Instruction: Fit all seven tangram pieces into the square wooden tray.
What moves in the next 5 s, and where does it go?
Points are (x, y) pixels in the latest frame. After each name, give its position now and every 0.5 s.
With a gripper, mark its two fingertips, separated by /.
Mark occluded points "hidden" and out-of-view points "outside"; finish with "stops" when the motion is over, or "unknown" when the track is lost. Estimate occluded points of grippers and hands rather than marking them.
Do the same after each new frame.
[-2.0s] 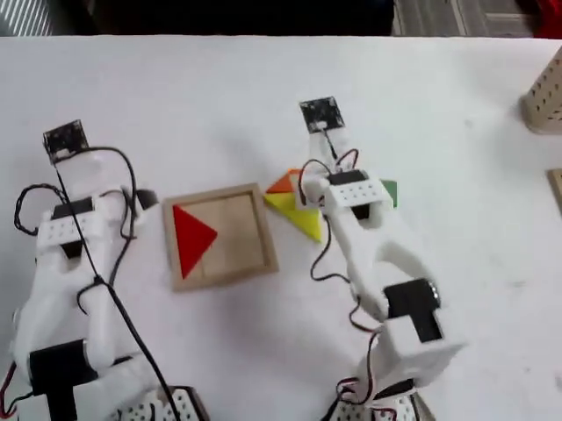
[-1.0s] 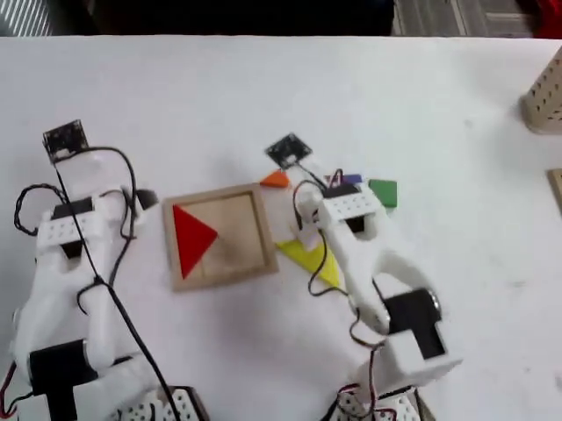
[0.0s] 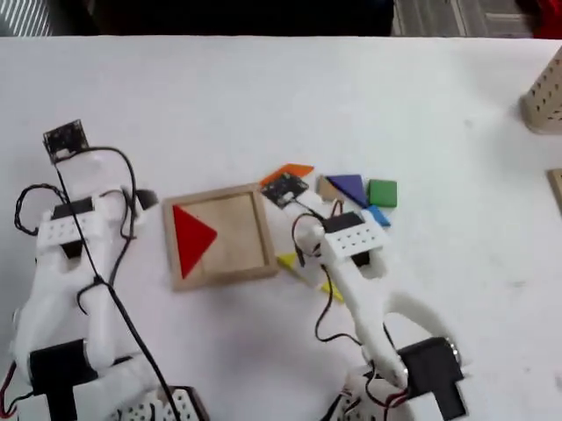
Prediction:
yellow triangle: (316, 270) (310, 280) (313, 288) (320, 296) (325, 302) (324, 301) (324, 300) (323, 301) (322, 300) (325, 292) (325, 272)
right gripper: (309, 280)/(325, 263) (299, 289)/(317, 270) (301, 299)/(320, 279) (308, 308)/(327, 288) (313, 314)/(332, 294) (314, 313)/(331, 294) (315, 312)/(331, 295) (313, 313)/(326, 298) (313, 311)/(323, 299) (316, 300)/(326, 290) (313, 279)/(325, 271)

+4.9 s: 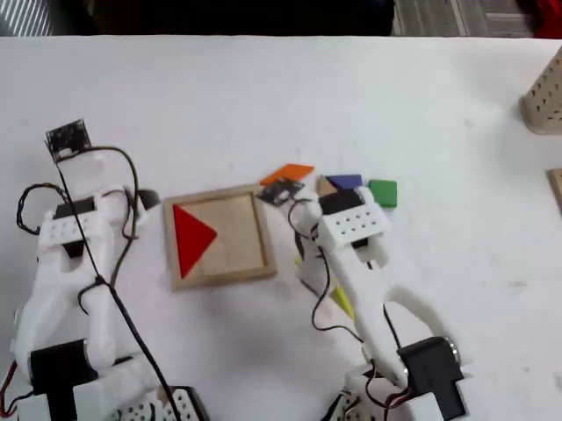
yellow triangle: (331, 281) (284, 215) (239, 206) (226, 211) (233, 218) (234, 218) (234, 218) (234, 218) (236, 218) (243, 218) (251, 218)
left gripper: (100, 210)/(155, 195) (100, 210)/(155, 195) (100, 210)/(155, 195) (100, 210)/(155, 195) (111, 209)/(159, 197) (163, 212)/(202, 207) (212, 215)/(250, 209) (202, 206)/(231, 192) (197, 204)/(224, 191) (209, 218)/(238, 210) (221, 232)/(252, 229)
right gripper: (320, 288)/(331, 279) (274, 225)/(287, 221) (230, 216)/(243, 214) (216, 217)/(235, 215) (251, 220)/(279, 218) (315, 221)/(347, 219) (338, 225)/(372, 225) (334, 226)/(368, 226) stops

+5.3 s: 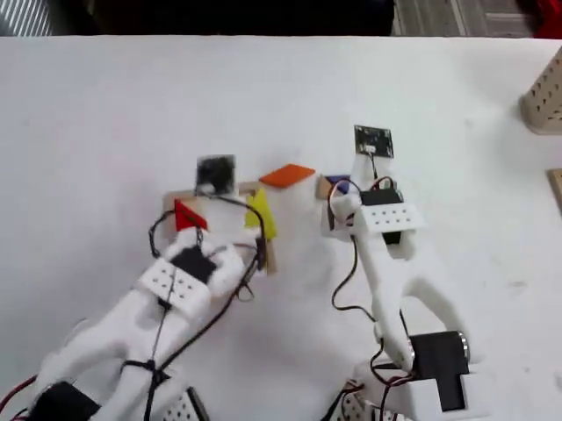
yellow triangle: (256, 218) (255, 212) (254, 206) (253, 199) (253, 199) hidden hidden (210, 201) (210, 201) (211, 202) (214, 205)
left gripper: (228, 240)/(261, 240) (226, 234)/(256, 234) (224, 229)/(251, 227) (222, 223)/(247, 221) (229, 226)/(255, 225) (262, 212)/(290, 211) (253, 210)/(282, 210) (223, 210)/(250, 208) (189, 197)/(220, 187) (183, 193)/(213, 183) (196, 195)/(225, 187)

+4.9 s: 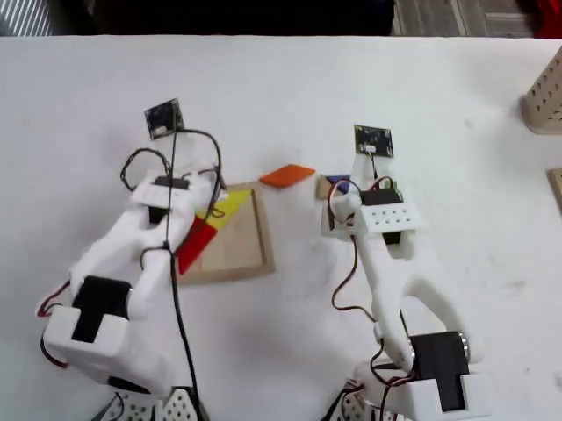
left gripper: (193, 195)/(222, 185) (207, 198)/(235, 193) (202, 220)/(229, 218) (190, 220)/(216, 218) (145, 219)/(182, 205) (129, 216)/(176, 184) (128, 215)/(178, 176) stops
right gripper: (334, 226)/(368, 226) (334, 226)/(368, 226) (334, 227)/(368, 226) (334, 228)/(367, 226) (330, 232)/(359, 219) (300, 215)/(319, 191) (284, 201)/(299, 175) (283, 193)/(296, 171) (281, 185)/(293, 168) (261, 204)/(275, 189) (241, 224)/(258, 210)

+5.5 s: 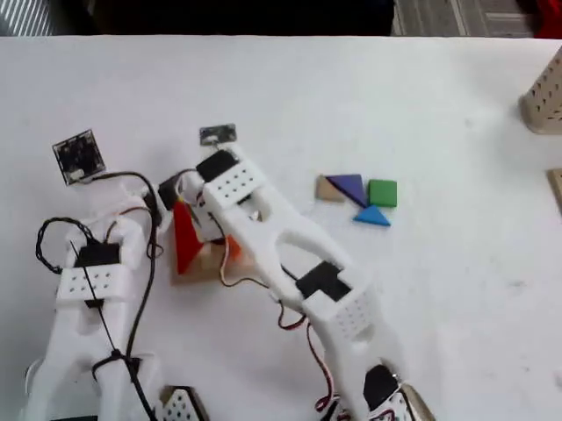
orange parallelogram: (230, 238) (235, 239) (239, 241) (244, 242) (245, 240) (247, 238) (244, 238) (245, 235) (247, 227) (248, 218) (247, 215)
left gripper: (128, 215)/(179, 176) (144, 222)/(191, 195) (160, 229)/(204, 213) (179, 239)/(220, 237) (213, 261)/(252, 279) (229, 256)/(261, 270) (217, 252)/(246, 258) (219, 245)/(250, 249) (227, 233)/(257, 236) (234, 222)/(264, 224) (231, 218)/(260, 219)
right gripper: (220, 243)/(240, 232) (261, 243)/(279, 234) (302, 243)/(319, 237) (334, 243)/(350, 239) (334, 242)/(350, 239) (335, 242)/(350, 239) (335, 242)/(350, 239) (335, 242)/(351, 239) (337, 242)/(353, 239) stops

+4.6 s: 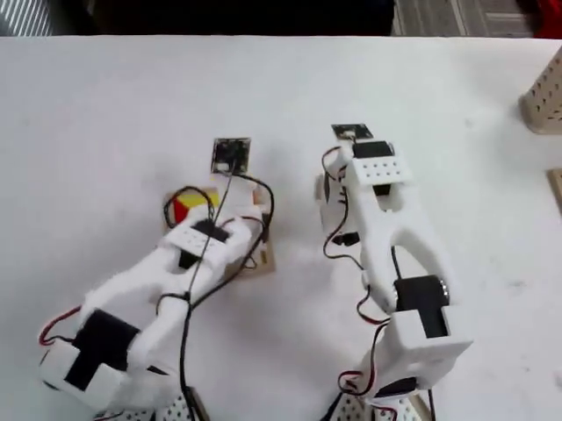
left gripper: (235, 219)/(265, 221) (230, 218)/(259, 218) (235, 210)/(264, 209) (201, 201)/(233, 194) (164, 201)/(203, 191) (156, 207)/(208, 198) (148, 206)/(201, 196) stops
right gripper: (340, 241)/(355, 239) (340, 241)/(355, 239) (340, 241)/(355, 239) (339, 237)/(355, 235) (342, 233)/(358, 232) (351, 225)/(367, 225) (363, 203)/(381, 204) (351, 187)/(373, 189) (317, 201)/(342, 196) (325, 197)/(343, 193) (318, 203)/(333, 199)

